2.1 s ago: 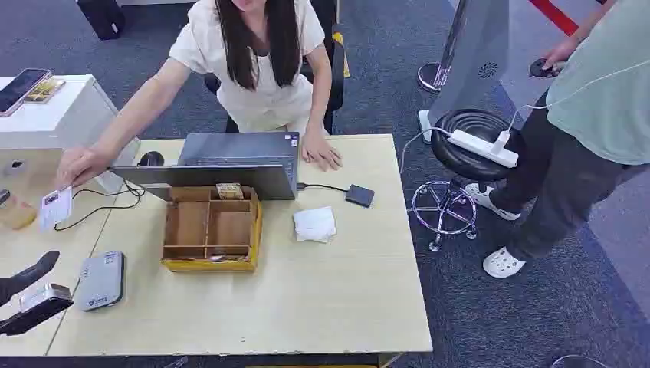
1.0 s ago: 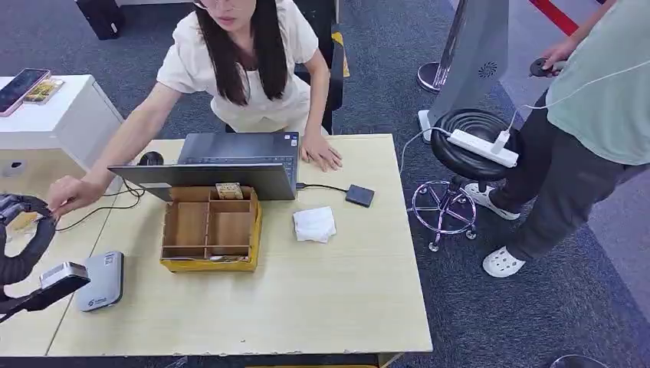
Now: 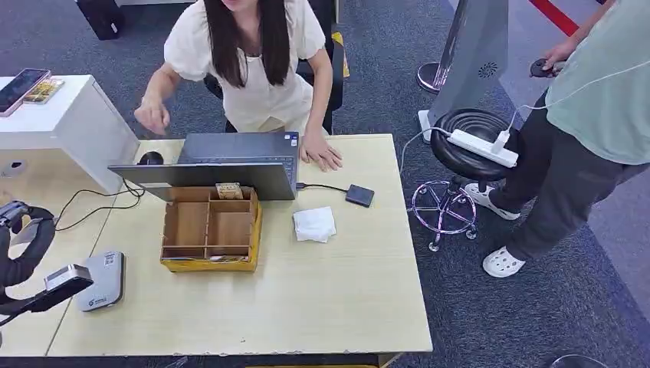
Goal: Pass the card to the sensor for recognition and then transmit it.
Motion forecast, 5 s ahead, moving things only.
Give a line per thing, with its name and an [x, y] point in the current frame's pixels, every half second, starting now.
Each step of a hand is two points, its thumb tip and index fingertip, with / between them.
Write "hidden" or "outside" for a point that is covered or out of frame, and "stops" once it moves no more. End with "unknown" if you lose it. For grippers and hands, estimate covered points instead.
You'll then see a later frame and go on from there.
white ID card: [26, 233] [24, 230] [22, 228] [21, 218] [29, 209] [32, 216] [29, 232] [27, 243] [32, 249] [46, 261] [55, 273]
robot hand: [47, 219]/[43, 213] [45, 216]/[41, 210] [43, 213]/[38, 207] [40, 205]/[37, 199] [32, 198]/[28, 193] [28, 207]/[22, 202] [28, 225]/[22, 219] [28, 237]/[22, 231] [36, 243]/[28, 238] [54, 255]/[43, 253] [62, 266]/[51, 264]
seated person's left hand: [165, 124]/[159, 132] [203, 124]/[198, 132] [241, 124]/[237, 132] [258, 124]/[255, 131] [257, 122]/[253, 128] stops

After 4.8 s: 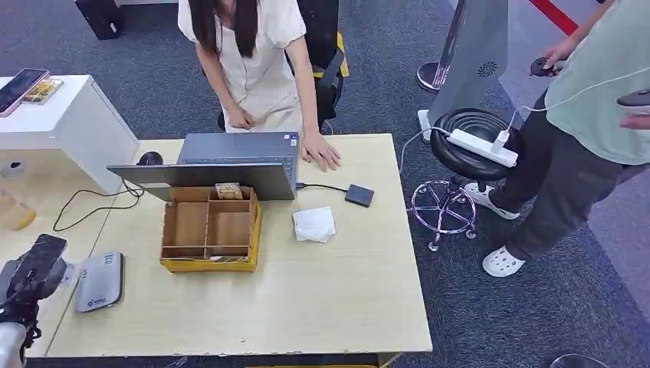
white ID card: [53, 269] [59, 279] [65, 289] [70, 295] [74, 297] [74, 297] [72, 297] [76, 294] [81, 290] [88, 282] [93, 278]
VR controller: [639, 102] [637, 91] [635, 80] [626, 74] [619, 73] [620, 76] [616, 77] [602, 73] [574, 79] [558, 93] [562, 96]
robot hand: [61, 263]/[49, 261] [63, 270]/[54, 268] [66, 277]/[59, 274] [72, 284]/[67, 279] [78, 288]/[74, 281] [78, 288]/[74, 282] [75, 287]/[72, 281] [79, 285]/[74, 279] [84, 281]/[78, 275] [91, 273]/[86, 268] [95, 270]/[89, 265]
seated person's left hand: [253, 122]/[249, 128] [254, 122]/[250, 128] [255, 122]/[250, 128] [255, 122]/[251, 128] [255, 122]/[251, 128] [253, 121]/[248, 128] [238, 101]/[233, 109] [220, 75]/[214, 83] outside outside outside
standing person's right hand: [648, 93]/[621, 123] [647, 77]/[615, 112] [645, 62]/[610, 101] [630, 56]/[596, 94] [619, 56]/[585, 93] [621, 59]/[586, 97] [617, 60]/[582, 98] [600, 57]/[567, 93] [566, 65]/[540, 97] [546, 79]/[524, 109] [554, 81]/[529, 112]

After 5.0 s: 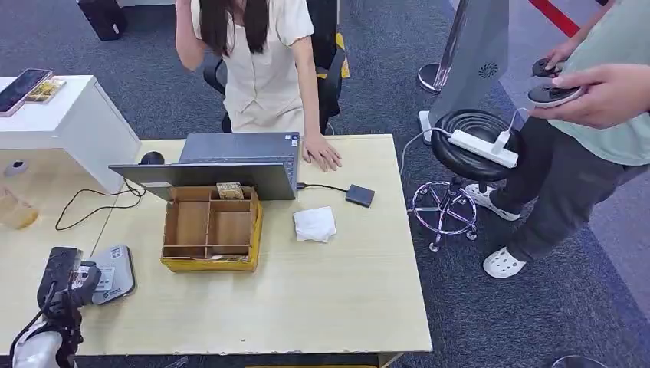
white ID card: [93, 278] [91, 274] [71, 241] [51, 202] [37, 171] [53, 167] [76, 168] [107, 131] [85, 74] [76, 84] [74, 89]
VR controller: [562, 96] [603, 14] hidden hidden hidden hidden hidden hidden hidden hidden hidden
robot hand: [95, 270]/[89, 265] [94, 269]/[88, 264] [73, 234]/[67, 228] [50, 193]/[43, 189] [52, 157]/[46, 149] [70, 160]/[65, 153] [90, 172]/[86, 160] [111, 185]/[88, 143] [117, 192]/[70, 135] [75, 191]/[26, 135] [49, 194]/[22, 147]
seated person's left hand: outside outside outside [133, 40]/[127, 47] [101, 105]/[91, 123] [91, 145]/[77, 153] [94, 161]/[79, 160] [113, 122]/[102, 123] [87, 64]/[81, 66] [80, 72]/[73, 74] [109, 93]/[100, 96]
standing person's right hand: [554, 81]/[529, 112] [589, 5]/[564, 35] outside outside outside outside outside outside outside outside outside

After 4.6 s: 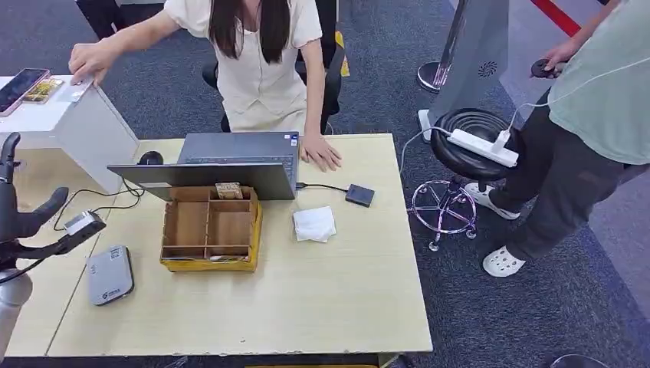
grey laptop: [218, 168] [218, 168] [218, 168] [218, 168] [218, 167] [218, 167] [219, 161] [220, 157] stops
robot hand: [64, 190]/[16, 135] [45, 195]/[24, 150] [26, 200]/[31, 164] [11, 213]/[40, 181] [13, 259]/[57, 208] [15, 305]/[74, 235] [36, 319]/[85, 245] [66, 324]/[102, 250] [103, 326]/[130, 256] [140, 327]/[159, 262] [182, 323]/[192, 261]
seated person's left hand: [80, 76]/[72, 78] [116, 97]/[107, 101] [153, 118]/[142, 123] [182, 135]/[170, 142] [185, 136]/[175, 143] [188, 136]/[179, 145] [191, 132]/[181, 142] [192, 129]/[182, 140] [191, 128]/[181, 139] [191, 127]/[181, 139] [184, 125]/[176, 134]
seated person's right hand: [307, 161]/[325, 170] [306, 161]/[325, 170] [306, 161]/[324, 170] [304, 159]/[322, 169] [296, 152]/[311, 168] [288, 145]/[301, 166] [285, 137]/[297, 159] [285, 131]/[297, 153] [285, 129]/[297, 151] stops

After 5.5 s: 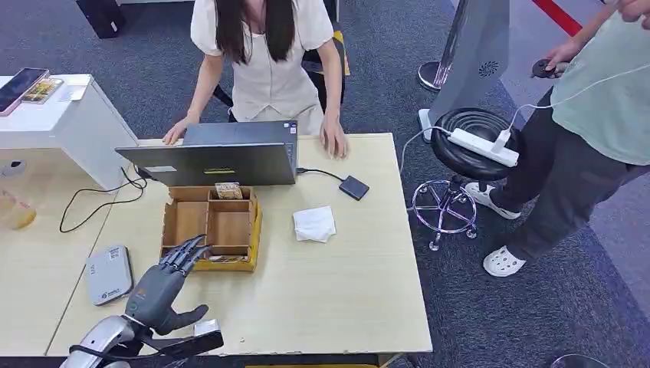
yellow patterned card: [227, 258] [227, 258] [227, 258] [227, 258] [227, 258] [227, 258] [227, 258] [227, 261] [225, 265] [222, 264] [212, 252]
VR controller: hidden hidden hidden [609, 7] [609, 7] [603, 9] [596, 14] [593, 17] [593, 16] [594, 12] hidden
robot hand: [206, 308]/[209, 247] [215, 297]/[215, 236] [218, 295]/[217, 235] [221, 294]/[218, 234] [225, 291]/[220, 232] [227, 291]/[221, 231] [229, 290]/[222, 231] [225, 283]/[222, 243] [220, 270]/[221, 260] [218, 267]/[218, 258] [210, 256]/[209, 248]
seated person's right hand: [324, 144]/[331, 157] [333, 156]/[349, 164] stops
standing person's right hand: [626, 0]/[617, 6] [623, 0]/[614, 7] [614, 0]/[602, 8] [605, 0]/[589, 10] [603, 0]/[586, 10] [599, 0]/[580, 13] [593, 0]/[573, 19] [593, 1]/[572, 23] [593, 1]/[572, 22] [593, 0]/[573, 17] outside

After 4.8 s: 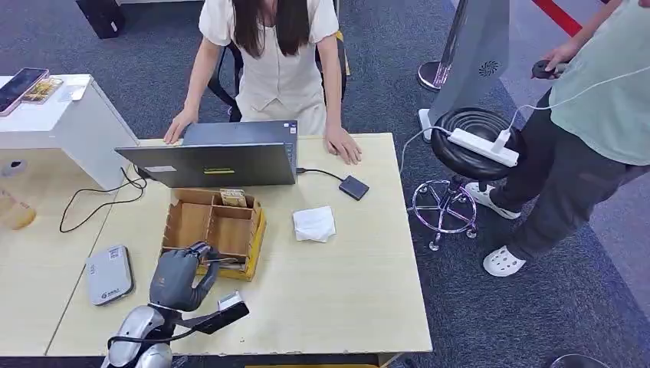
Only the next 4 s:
yellow patterned card: [219, 261] [201, 239] [188, 195] [177, 137] [167, 91] [188, 63] [237, 57] [259, 63] [281, 69]
robot hand: [215, 264]/[215, 255] [202, 245]/[201, 236] [187, 202]/[186, 193] [172, 144]/[170, 134] [161, 98]/[157, 87] [162, 83]/[151, 60] [171, 94]/[151, 53] outside outside
seated person's left hand: [178, 135]/[169, 143] [178, 135]/[169, 143] [172, 123]/[170, 135] [163, 102]/[173, 121] [160, 79]/[169, 96] [187, 61]/[189, 72] [232, 66]/[229, 73] [243, 90]/[238, 97] [254, 115]/[247, 121]
seated person's right hand: [333, 153]/[348, 163] [333, 153]/[348, 163] [333, 153]/[348, 163] [333, 153]/[348, 163] [333, 153]/[349, 162] [299, 109]/[308, 124] [253, 46]/[250, 70] [267, 54]/[264, 71] [282, 63]/[278, 73]

